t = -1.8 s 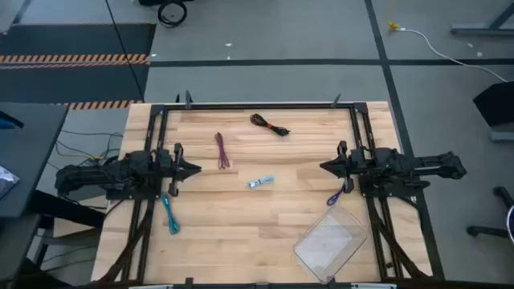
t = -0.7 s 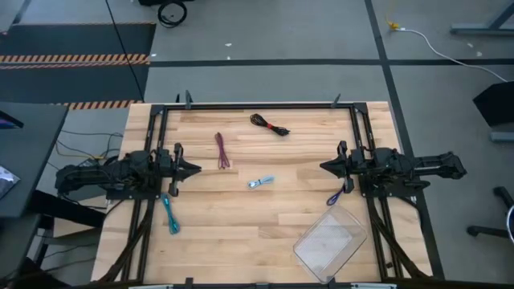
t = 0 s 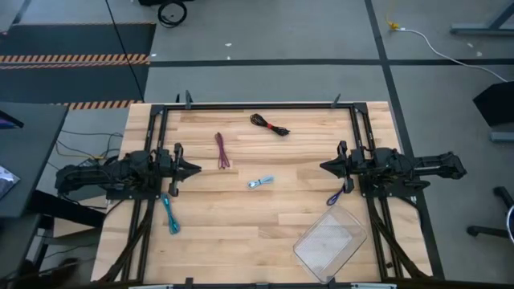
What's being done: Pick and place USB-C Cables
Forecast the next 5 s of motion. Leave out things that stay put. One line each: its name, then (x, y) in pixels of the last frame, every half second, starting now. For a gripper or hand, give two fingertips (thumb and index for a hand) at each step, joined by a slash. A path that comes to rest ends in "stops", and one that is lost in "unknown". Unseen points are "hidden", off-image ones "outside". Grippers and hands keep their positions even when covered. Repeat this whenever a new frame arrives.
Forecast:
robot's left gripper: (201, 168)/(201, 170) (201, 168)/(201, 170) (201, 168)/(201, 170) (201, 168)/(201, 170) (201, 168)/(201, 170) (200, 164)/(199, 166) (199, 169)/(199, 171) (191, 164)/(190, 166) (185, 138)/(186, 140) (201, 124)/(202, 127) (215, 116)/(216, 118)
robot's right gripper: (320, 165)/(320, 164) (320, 165)/(320, 164) (320, 165)/(320, 164) (320, 165)/(320, 164) (320, 165)/(320, 164) (320, 165)/(320, 164) (322, 158)/(322, 157) (347, 119)/(347, 119) (336, 103)/(340, 98) (283, 113)/(285, 105) (269, 113)/(272, 106)

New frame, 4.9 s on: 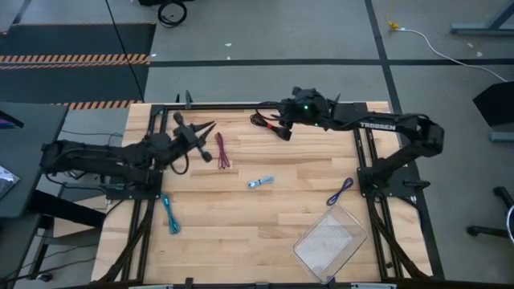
maroon coiled cable: (222, 152) (222, 152) (222, 152) (222, 152) (222, 152) (230, 149) (250, 142) (275, 149) (288, 159) (291, 161) (291, 164)
robot's left gripper: (215, 120)/(216, 122) (214, 121)/(216, 130) (211, 131)/(205, 141) (226, 137)/(218, 142) (226, 145)/(218, 149) (220, 146)/(216, 148) (244, 142)/(244, 143) (274, 165)/(274, 167) (292, 158)/(292, 160) (294, 156)/(294, 158) (293, 163)/(293, 164)
robot's right gripper: (271, 115)/(273, 108) (267, 109)/(270, 101) (271, 106)/(273, 98) (266, 123)/(267, 114) (270, 130)/(271, 121) (273, 132)/(274, 124) (282, 130)/(284, 122) (316, 124)/(321, 118) (309, 144)/(310, 135) (309, 158)/(308, 148) (294, 166)/(293, 151)

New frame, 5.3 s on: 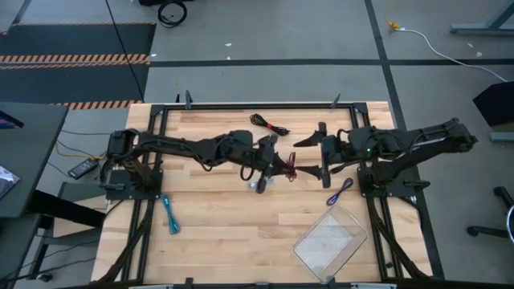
maroon coiled cable: (292, 166) (297, 171) (302, 177) (333, 221) hidden hidden hidden (316, 230) stops
light blue coiled cable: (260, 182) (260, 182) (260, 182) (260, 182) (260, 182) (260, 182) (260, 182) (260, 182) (260, 182) (262, 183) (278, 191)
robot's left gripper: (294, 171)/(294, 173) (292, 174)/(291, 178) (290, 172)/(289, 178) (267, 166)/(266, 171) (266, 164)/(266, 169) (266, 163)/(266, 168) (265, 160)/(265, 166) (260, 163)/(260, 172) (257, 173)/(256, 183) (257, 177)/(256, 183) (271, 189)/(271, 190)
robot's right gripper: (294, 169)/(293, 147) (282, 181)/(280, 165) (301, 172)/(300, 170) (323, 216)/(322, 214) (325, 220)/(325, 218) (324, 237)/(322, 232) (322, 234)/(320, 225) (319, 233)/(317, 225) (310, 236)/(307, 228) (313, 234)/(309, 225) (330, 199)/(331, 189)

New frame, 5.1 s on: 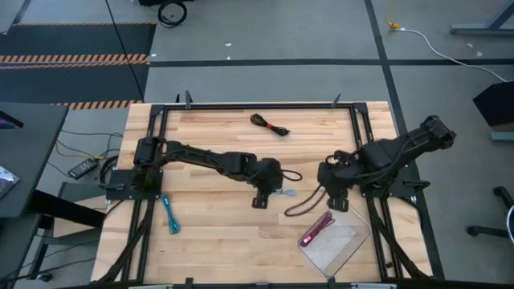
light blue coiled cable: (282, 193) (303, 195) (303, 197) (303, 196) (306, 195) (309, 195) hidden hidden (341, 242) stops
robot's left gripper: (277, 191)/(277, 192) (295, 196)/(295, 197) (296, 193)/(296, 194) (296, 193)/(296, 195) (297, 195)/(297, 197) (294, 183)/(294, 188) (284, 164)/(284, 173) (282, 165)/(282, 173) (280, 165)/(281, 174) (281, 170)/(280, 178) (268, 149)/(266, 156)
robot's right gripper: (328, 194)/(329, 184) (323, 205)/(323, 195) (314, 207)/(314, 196) (313, 202)/(313, 191) (311, 196)/(311, 187) (316, 194)/(316, 194) (338, 220)/(338, 219) (338, 227)/(337, 218) (342, 202)/(342, 192) (348, 191)/(348, 182) (338, 187)/(339, 178)

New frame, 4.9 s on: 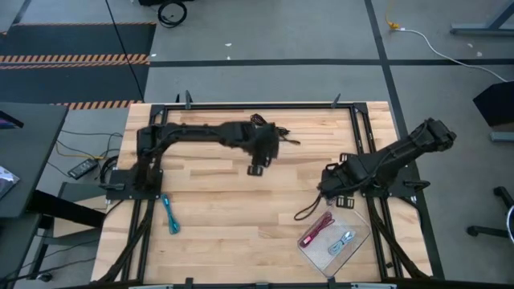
maroon coiled cable: (316, 230) (316, 230) (316, 230) (316, 230) (322, 232) (328, 234) stops
light blue coiled cable: (341, 242) (341, 242) (341, 242) (341, 242) (344, 249) (347, 256) stops
purple coiled cable: (340, 191) (340, 191) (340, 191) (340, 191) (339, 191) (338, 191) (336, 189) (333, 187) (332, 186) (331, 186) (329, 183)
clear plastic container: (333, 239) (333, 239) (333, 239) (333, 239) (338, 243) (344, 247) stops
robot's left gripper: (270, 153)/(269, 161) (264, 141)/(264, 147) (264, 140)/(263, 146) (265, 143)/(264, 149) (263, 144)/(262, 150) (263, 143)/(262, 149) (260, 145)/(259, 151) stops
robot's right gripper: (341, 188)/(342, 179) (340, 184)/(342, 176) (348, 192)/(351, 184) (345, 192)/(343, 184) (341, 195)/(343, 187) (342, 195)/(345, 188) (338, 191)/(339, 188) (329, 183)/(329, 183) (330, 185)/(334, 178) (327, 190)/(335, 180) (329, 184)/(329, 183)

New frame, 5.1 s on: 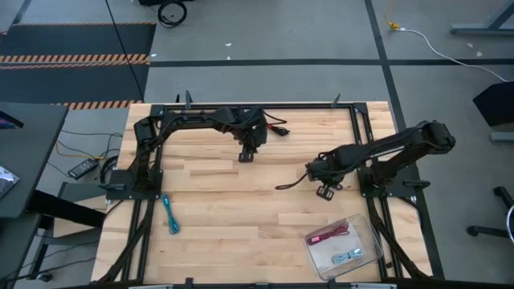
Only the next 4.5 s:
purple coiled cable: (328, 182) (319, 204) (325, 237) (326, 247) stops
human hand: outside outside outside outside outside (238, 287)/(247, 275) (231, 282)/(239, 262) (229, 276)/(237, 256) stops
robot's left gripper: (259, 146)/(258, 152) (259, 146)/(258, 152) (261, 145)/(261, 150) (262, 141)/(261, 147) (264, 132)/(263, 138) (267, 117)/(266, 123) (251, 111)/(250, 117) (257, 113)/(256, 119) (254, 116)/(254, 120) (249, 118)/(249, 119)
robot's right gripper: (328, 183)/(329, 183) (336, 221)/(336, 220) (346, 239)/(346, 234) (343, 236)/(345, 223) (333, 217)/(336, 205) (330, 217)/(333, 204) (328, 216)/(331, 203) (327, 217)/(330, 205) (325, 219)/(328, 207) (325, 220)/(328, 208)

